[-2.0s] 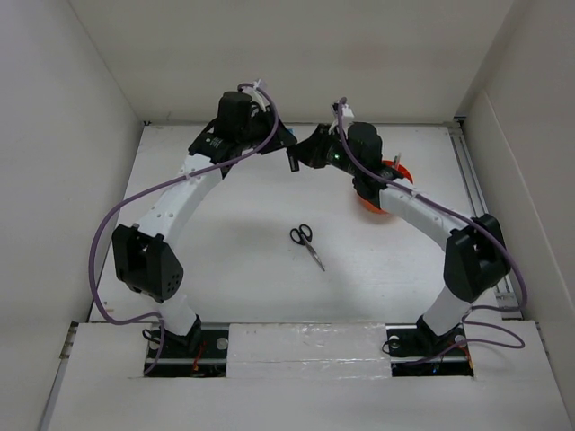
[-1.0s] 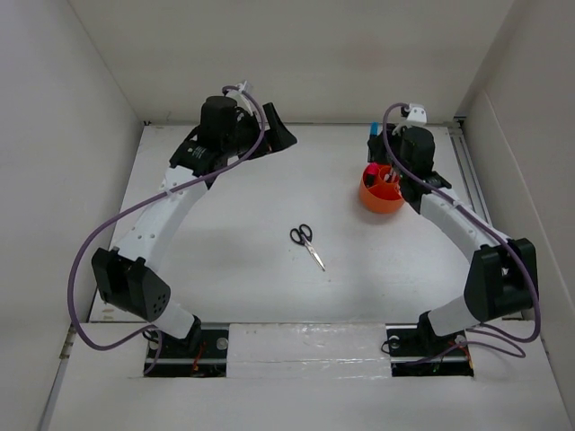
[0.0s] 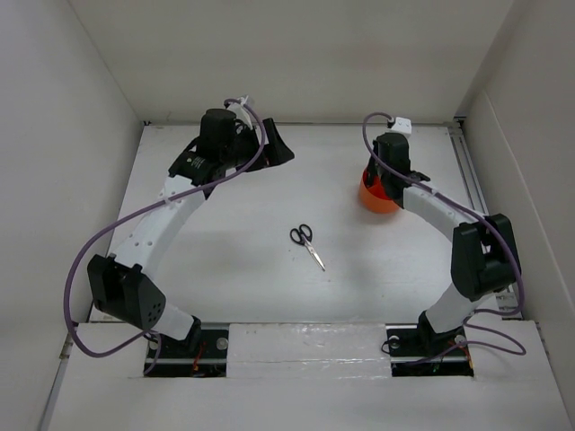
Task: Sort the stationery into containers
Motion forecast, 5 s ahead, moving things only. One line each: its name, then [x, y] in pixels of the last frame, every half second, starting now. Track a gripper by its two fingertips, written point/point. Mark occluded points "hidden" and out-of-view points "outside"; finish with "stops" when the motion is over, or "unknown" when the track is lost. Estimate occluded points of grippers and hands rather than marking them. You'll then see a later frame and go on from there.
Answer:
robot's left gripper: [265, 160]/[293, 154] [264, 161]/[292, 156] [264, 163]/[292, 159] [263, 163]/[291, 159] [259, 164]/[288, 159] [265, 195]/[295, 186] [274, 235]/[301, 231] [268, 236]/[291, 233] [269, 237]/[290, 235] [282, 237]/[283, 237] [285, 233]/[286, 233]
robot's right gripper: [372, 159]/[375, 159] [372, 161]/[375, 161] [372, 166]/[375, 166] [368, 166]/[375, 168] [363, 149]/[382, 153] [356, 135]/[377, 136] [367, 146]/[391, 147] [365, 152]/[388, 152] [364, 153]/[387, 153] [363, 150]/[386, 150] [352, 156]/[371, 153]

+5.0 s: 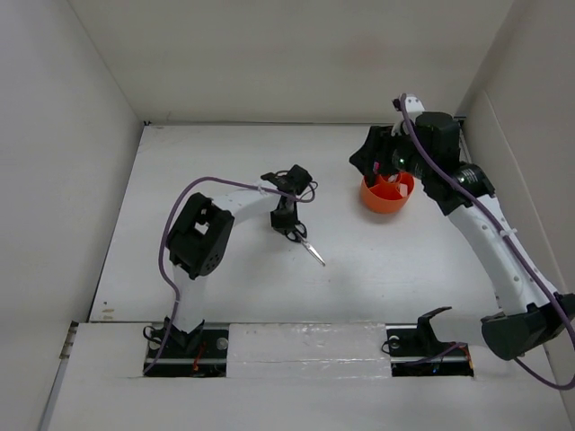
black-handled scissors: [304, 242] [305, 215] [312, 195] [318, 197] [320, 201] [329, 195] [368, 171] [369, 159] [369, 174] stops
robot's left gripper: [285, 232]/[286, 232] [285, 197]/[286, 197] [294, 179]/[295, 179] [301, 181]/[302, 181] [301, 186]/[302, 186] [274, 180]/[306, 181] [273, 185]/[305, 186] [265, 208]/[296, 211] [271, 214]/[301, 218] [273, 223]/[301, 227] [274, 223]/[302, 228]
robot's right gripper: [350, 158]/[369, 155] [326, 194]/[338, 188] [313, 204]/[322, 197] [301, 198]/[308, 194] [302, 190]/[303, 190] [310, 183]/[311, 183] [355, 158]/[356, 157] [354, 149]/[355, 148] [355, 166]/[356, 165] stops

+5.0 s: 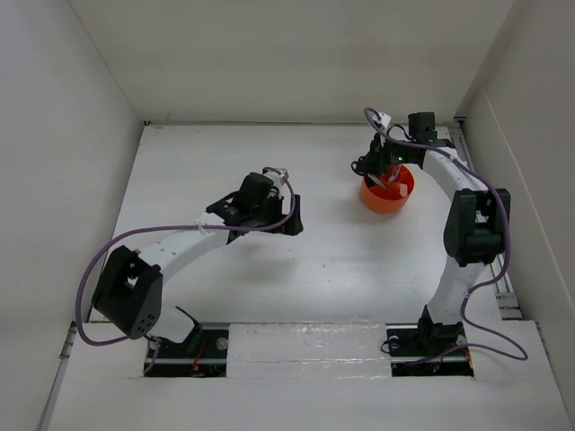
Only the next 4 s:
black-handled scissors: [370, 175] [370, 178] [375, 178] [377, 178] [377, 178] [377, 179] [377, 185] stops
robot's left gripper: [274, 223]/[302, 228] [258, 219]/[286, 220] [255, 220]/[284, 221] [255, 220]/[283, 221] [255, 223]/[283, 223] [254, 224]/[282, 225] [253, 224]/[282, 225] [252, 223]/[281, 223] [225, 134]/[259, 122]
robot's right gripper: [355, 168]/[356, 167] [357, 172]/[358, 171] [363, 171]/[364, 170] [363, 172]/[364, 170] [363, 172]/[364, 170] [363, 173]/[364, 171] [360, 176]/[362, 171] [358, 155]/[369, 134] [360, 96]/[394, 90]

